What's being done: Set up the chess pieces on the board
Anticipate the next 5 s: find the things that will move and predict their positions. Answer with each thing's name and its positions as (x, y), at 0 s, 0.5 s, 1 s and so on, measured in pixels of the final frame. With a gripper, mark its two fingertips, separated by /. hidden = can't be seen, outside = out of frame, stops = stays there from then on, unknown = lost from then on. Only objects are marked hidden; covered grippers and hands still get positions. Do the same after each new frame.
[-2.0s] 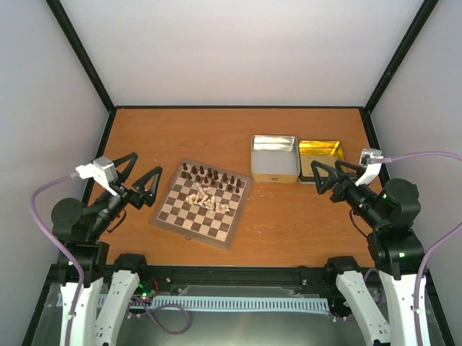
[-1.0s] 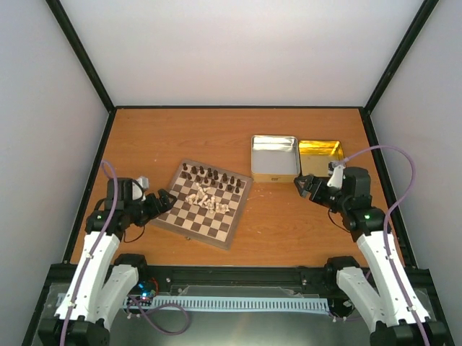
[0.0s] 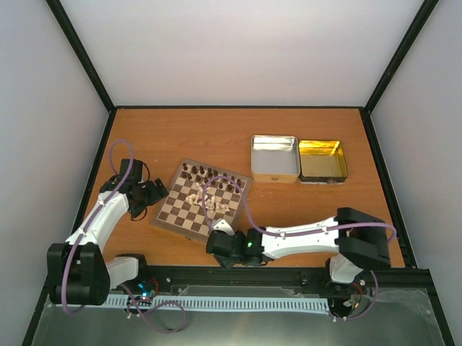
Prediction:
robot's left gripper: (144, 207)/(166, 192) (148, 207)/(169, 191) (157, 206)/(170, 196) (151, 197)/(166, 187) (145, 182)/(161, 176) (144, 181)/(161, 175) (144, 181)/(162, 175) (144, 182)/(162, 175) (145, 182)/(162, 176) (145, 182)/(162, 176) (139, 182)/(157, 175)
robot's right gripper: (218, 254)/(233, 241) (224, 251)/(239, 241) (229, 243)/(242, 236) (229, 233)/(246, 225) (210, 205)/(221, 202) (208, 198)/(217, 195) (210, 197)/(217, 195) (212, 199)/(215, 198) (216, 205)/(219, 204) (207, 207)/(217, 202) (211, 207)/(220, 203)

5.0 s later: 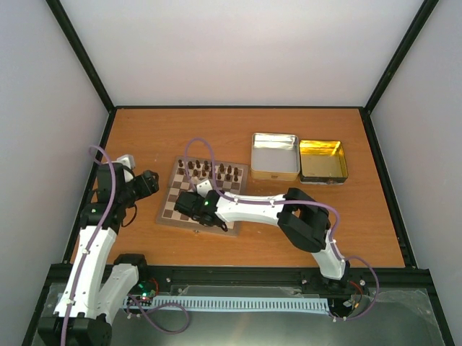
white chess rook: hidden hidden hidden (162, 211) (152, 219) (133, 229) (129, 231) (137, 225) (145, 217) (152, 211) hidden
robot's left gripper: (139, 182)/(157, 175) (137, 182)/(156, 174) (137, 182)/(156, 174) (140, 183)/(158, 175) (142, 185)/(160, 177) (134, 196)/(155, 181) (107, 221)/(123, 198) (114, 235)/(127, 210) (123, 228)/(137, 204) (134, 209)/(150, 189) (165, 197)/(177, 188)
robot's right gripper: (211, 207)/(220, 203) (213, 206)/(220, 203) (214, 202)/(217, 201) (212, 195)/(214, 193) (213, 197)/(216, 195) (210, 194)/(213, 193) (211, 196)/(214, 195) (215, 197)/(218, 196) (216, 197)/(219, 196) (214, 196)/(217, 195) (217, 193)/(220, 192)

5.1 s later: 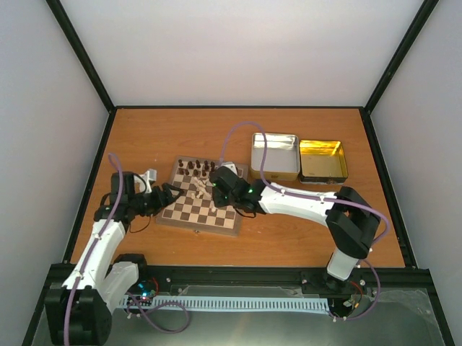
tall white chess piece: (213, 206) (222, 202) (210, 192) (206, 184) (204, 179) (220, 180) (233, 183) (234, 187) (234, 191) (233, 192) (230, 193)
robot's left gripper: (172, 200)/(183, 191) (194, 208)/(203, 201) (198, 204)/(204, 192) (200, 192)/(199, 179) (199, 183)/(198, 178) (197, 178)/(197, 176) (173, 194)/(176, 192) (164, 203)/(167, 202) (166, 202)/(169, 201) (165, 205)/(172, 202) (158, 190)/(172, 184)
robot's right gripper: (218, 192)/(221, 192) (218, 187)/(221, 188) (214, 186)/(216, 187) (211, 175)/(212, 176) (209, 173)/(210, 174) (213, 174)/(214, 175) (238, 180)/(241, 180) (239, 183)/(241, 184) (237, 185)/(239, 185) (236, 185)/(238, 185) (218, 191)/(221, 191)

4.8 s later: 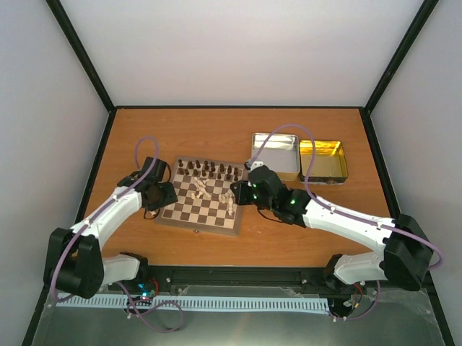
robot's left gripper: (162, 202)/(175, 197) (139, 178)/(155, 171) (133, 181)/(150, 173) (135, 182)/(152, 174) (133, 182)/(150, 174) (133, 182)/(150, 174) (118, 171)/(136, 162) (118, 172)/(136, 162) (119, 172)/(137, 162) (121, 172)/(139, 162) (123, 173)/(141, 163)
robot's right gripper: (231, 187)/(234, 186) (201, 205)/(204, 204) (198, 214)/(202, 212) (193, 215)/(202, 210) (196, 218)/(206, 213) (197, 217)/(201, 215) (179, 213)/(183, 211) (170, 213)/(175, 210) (171, 212)/(173, 210) (180, 213)/(182, 212) (180, 214)/(185, 211)

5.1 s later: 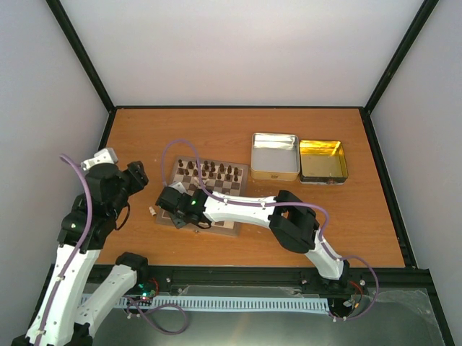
white chess rook: (152, 211) (152, 211) (152, 211) hidden hidden hidden (202, 175) (206, 179) (207, 182) hidden hidden
robot's left gripper: (123, 173)/(142, 163) (123, 179)/(142, 167) (141, 207)/(155, 196) (145, 216)/(156, 207) (151, 215)/(156, 211) (150, 199)/(153, 196) (189, 180)/(192, 179) (208, 183)/(209, 185) (207, 185)/(208, 187) (206, 182)/(210, 190) (148, 169)/(167, 167)
robot's right gripper: (178, 215)/(186, 210) (188, 198)/(199, 194) (213, 198)/(223, 196) (215, 197)/(225, 196) (215, 197)/(225, 196) (213, 192)/(222, 191) (211, 179)/(221, 178) (213, 175)/(222, 174) (205, 178)/(210, 177) (205, 180)/(206, 179) (196, 194)/(198, 193)

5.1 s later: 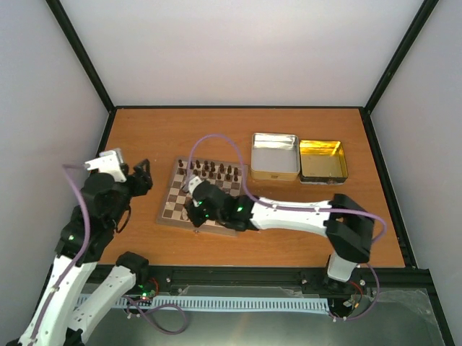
robot's left gripper: (129, 165)/(149, 161) (111, 164)/(131, 155) (114, 165)/(135, 156) (116, 166)/(137, 158) (117, 166)/(138, 158) (141, 164)/(162, 160) (156, 169)/(176, 167) stops
robot's right gripper: (185, 205)/(187, 204) (166, 208)/(168, 207) (170, 212)/(171, 211) (170, 213)/(173, 210) (167, 212)/(173, 206) (208, 184)/(219, 181) (221, 196)/(229, 195) (219, 199)/(225, 198) (219, 199)/(221, 198) (210, 204)/(212, 204) (209, 216)/(211, 215)

